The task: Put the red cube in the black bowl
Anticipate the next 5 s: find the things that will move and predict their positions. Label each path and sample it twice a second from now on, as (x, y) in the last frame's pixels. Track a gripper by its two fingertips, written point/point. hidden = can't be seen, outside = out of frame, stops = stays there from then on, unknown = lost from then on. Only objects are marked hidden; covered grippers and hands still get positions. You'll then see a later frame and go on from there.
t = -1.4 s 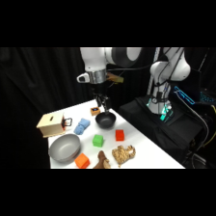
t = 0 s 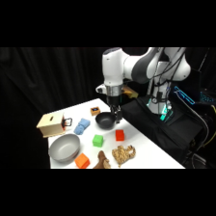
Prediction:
red cube: (120, 135) (120, 135) (120, 135) (120, 135) (120, 136) (119, 136) (120, 135) (120, 135) (120, 129) (117, 123) (110, 116)
gripper: (112, 114)/(118, 123) (117, 117)/(121, 126) (117, 122)/(121, 131) (118, 126)/(122, 135) (119, 130)/(122, 141) (117, 131)/(120, 141) (117, 133)/(118, 140) (119, 134)/(120, 140) (119, 129)/(122, 135) (115, 123)/(117, 129) (107, 114)/(108, 120)

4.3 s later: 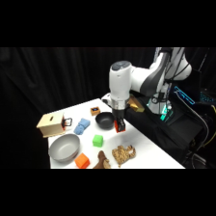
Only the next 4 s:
red cube: (120, 126) (112, 118) (106, 111) (104, 106) (105, 109) (106, 113) (107, 118) (107, 122) (106, 121)
gripper: (117, 125)/(119, 131) (109, 117)/(111, 123) (104, 110)/(104, 114) (103, 106)/(103, 110) (104, 108)/(104, 112) (106, 112)/(106, 116) (106, 114)/(106, 119) (106, 112)/(106, 119) (102, 107)/(102, 113)

